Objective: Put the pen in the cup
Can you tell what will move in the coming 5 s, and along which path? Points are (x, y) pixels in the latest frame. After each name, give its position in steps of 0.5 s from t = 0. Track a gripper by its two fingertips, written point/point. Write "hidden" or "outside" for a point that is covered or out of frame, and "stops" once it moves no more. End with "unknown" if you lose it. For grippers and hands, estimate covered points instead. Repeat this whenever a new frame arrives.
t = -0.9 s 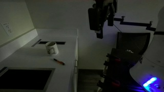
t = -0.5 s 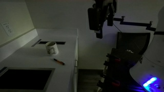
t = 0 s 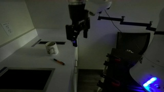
orange and black pen: (59, 62) (59, 62) (59, 62) (59, 62) (59, 62) (59, 61) (55, 55) (51, 47) (50, 45) stops
gripper: (85, 38)/(75, 46) (73, 54)/(65, 62) (65, 59)/(57, 67) (66, 61)/(60, 67) (64, 64)/(62, 65) (62, 65)/(60, 66) (59, 58)/(56, 58) (52, 51)/(49, 50) (49, 44)/(46, 43) stops

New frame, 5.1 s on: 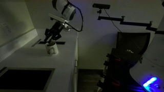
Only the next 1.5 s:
gripper: (49, 44)/(45, 42) (50, 43)/(40, 40) (55, 41)/(44, 39) (64, 37)/(54, 37)

